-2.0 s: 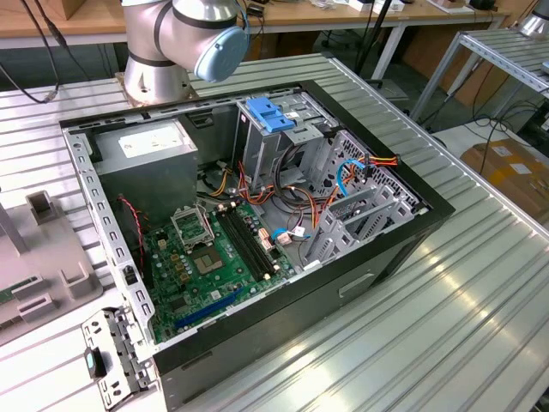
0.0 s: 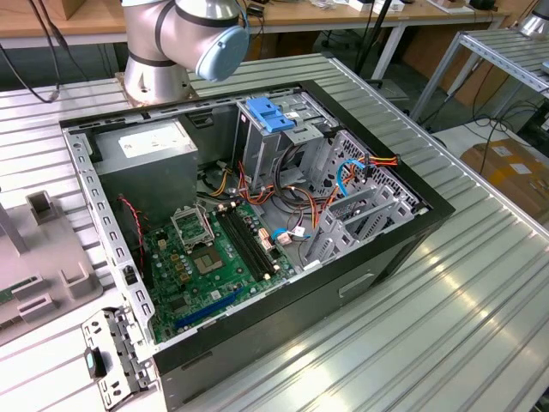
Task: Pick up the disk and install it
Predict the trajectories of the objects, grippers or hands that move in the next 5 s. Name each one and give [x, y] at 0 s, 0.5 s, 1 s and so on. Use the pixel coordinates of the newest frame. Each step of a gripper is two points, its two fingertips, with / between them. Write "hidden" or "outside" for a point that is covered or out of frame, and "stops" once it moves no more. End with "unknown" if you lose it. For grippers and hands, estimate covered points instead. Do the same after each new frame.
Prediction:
hard disk in blue caddy: hidden hidden hidden hidden hidden hidden hidden [4, 87] [6, 79] [9, 71] [11, 63]

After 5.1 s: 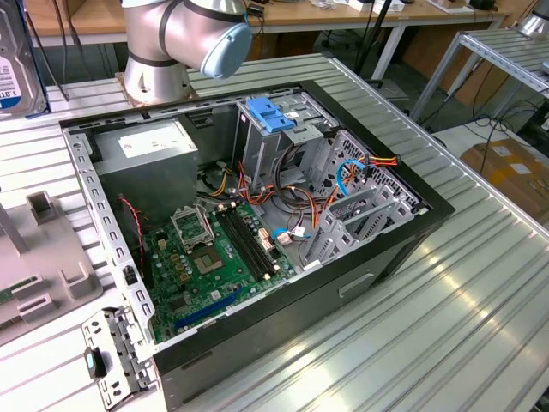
hard disk in blue caddy: [12, 62] [16, 59] [21, 57] [24, 57] [26, 57] [29, 57] [32, 58] [35, 59] [39, 61] [43, 62] [48, 64]
gripper: outside outside outside outside outside outside outside outside outside/[3, 56] [2, 42]/[10, 57] [7, 44]/[16, 59]

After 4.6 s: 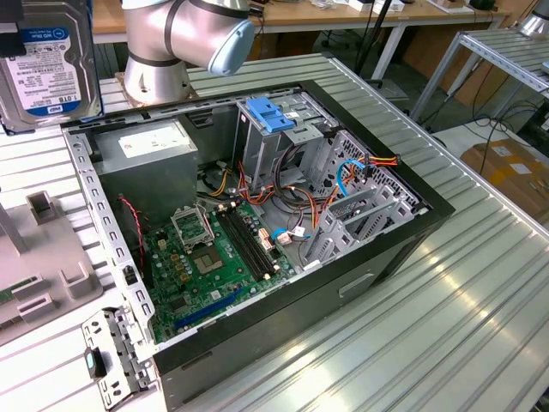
hard disk in blue caddy: [44, 63] [49, 65] [53, 67] [57, 69] [63, 71] [69, 73] [75, 76] [83, 79] [90, 82] [98, 85] [106, 86]
gripper: [3, 43]/[11, 58] [8, 45]/[17, 60] [14, 49]/[23, 64] [20, 52]/[29, 68] [28, 54]/[37, 70] [34, 56]/[43, 72] [43, 59]/[52, 75] [50, 62]/[60, 79] [58, 65]/[68, 82] [67, 69]/[78, 85] [76, 71]/[87, 87]

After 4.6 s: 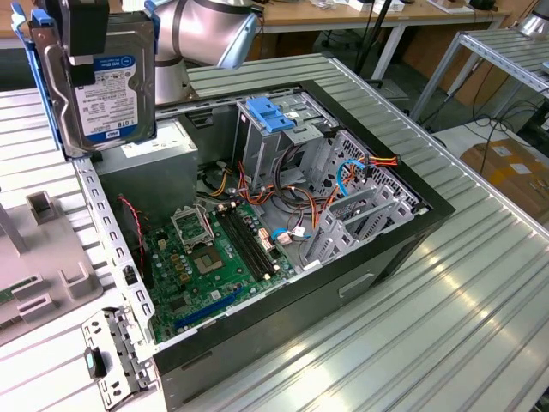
hard disk in blue caddy: [99, 85] [107, 86] [115, 87] [123, 88] [133, 89] [143, 89] [153, 90] [163, 90] [175, 90] [185, 90] [194, 90]
gripper: [69, 69]/[80, 85] [78, 71]/[89, 87] [87, 73]/[98, 89] [95, 74]/[107, 91] [107, 75]/[118, 92] [117, 76]/[129, 92] [129, 76]/[141, 92] [141, 77]/[153, 92] [151, 77]/[164, 93] [162, 77]/[175, 93] [172, 78]/[185, 93]

